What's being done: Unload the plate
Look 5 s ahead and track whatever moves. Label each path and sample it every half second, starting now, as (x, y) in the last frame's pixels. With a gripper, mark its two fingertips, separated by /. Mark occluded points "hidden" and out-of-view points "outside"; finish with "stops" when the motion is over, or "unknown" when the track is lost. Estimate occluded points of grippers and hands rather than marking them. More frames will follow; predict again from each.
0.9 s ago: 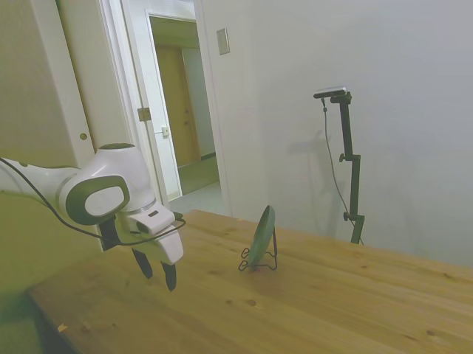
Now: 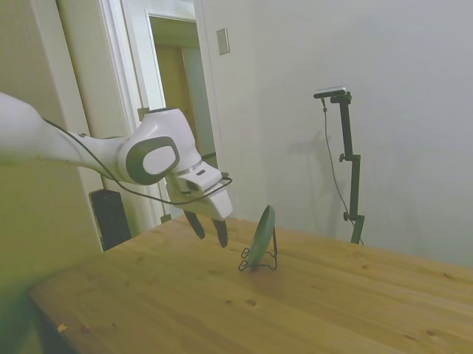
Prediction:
green plate: (262, 236) (262, 236) (262, 236) (262, 236) (262, 236) (262, 236) (262, 236) (262, 231) (252, 222) (205, 201) (172, 222)
gripper: (226, 244)/(206, 236) (245, 228)/(225, 221) (265, 208)/(245, 206) (278, 210)/(259, 210) (283, 216)/(263, 217) (284, 218)/(266, 219) (280, 220)/(271, 221) (276, 220)/(275, 220) (271, 210)/(271, 210) (231, 182)/(231, 182) (187, 208)/(187, 208)

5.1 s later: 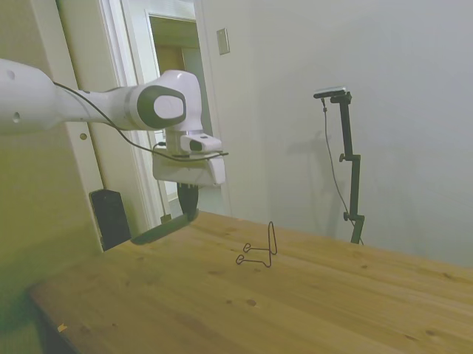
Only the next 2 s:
green plate: (166, 229) (176, 272) (186, 287) (188, 290) (191, 291)
gripper: (189, 216)/(189, 216) (200, 264)/(200, 264) (213, 289)/(213, 289) (215, 291)/(215, 291) (218, 291)/(212, 289)

